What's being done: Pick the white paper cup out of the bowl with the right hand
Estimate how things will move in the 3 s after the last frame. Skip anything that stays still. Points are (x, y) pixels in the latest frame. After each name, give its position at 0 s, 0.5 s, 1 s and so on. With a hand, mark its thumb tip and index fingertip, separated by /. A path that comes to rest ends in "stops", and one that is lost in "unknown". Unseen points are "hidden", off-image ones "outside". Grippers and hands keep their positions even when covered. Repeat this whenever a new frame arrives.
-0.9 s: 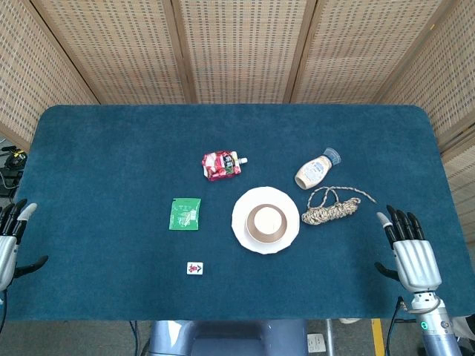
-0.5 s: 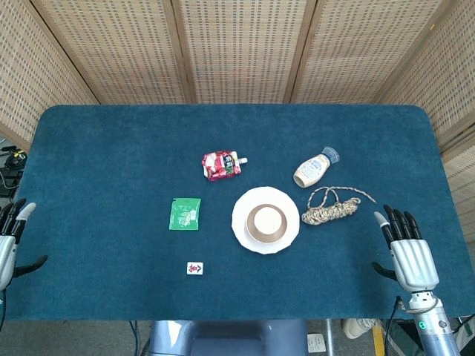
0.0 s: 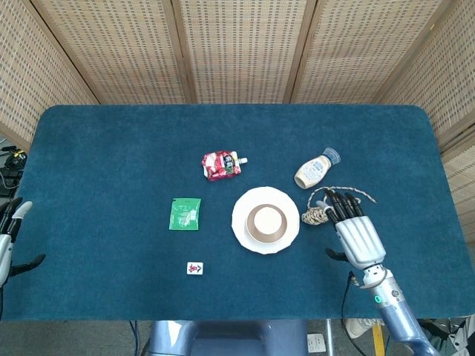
white paper cup: (267, 220) (267, 220) (267, 220) (263, 225) (296, 201) (343, 212) (362, 220)
right robot hand: (327, 250)/(318, 202) (286, 245)/(277, 205) (275, 239)/(266, 202) (269, 238)/(260, 205) (305, 216)/(298, 179) (348, 226)/(348, 191) (363, 233)/(367, 200)

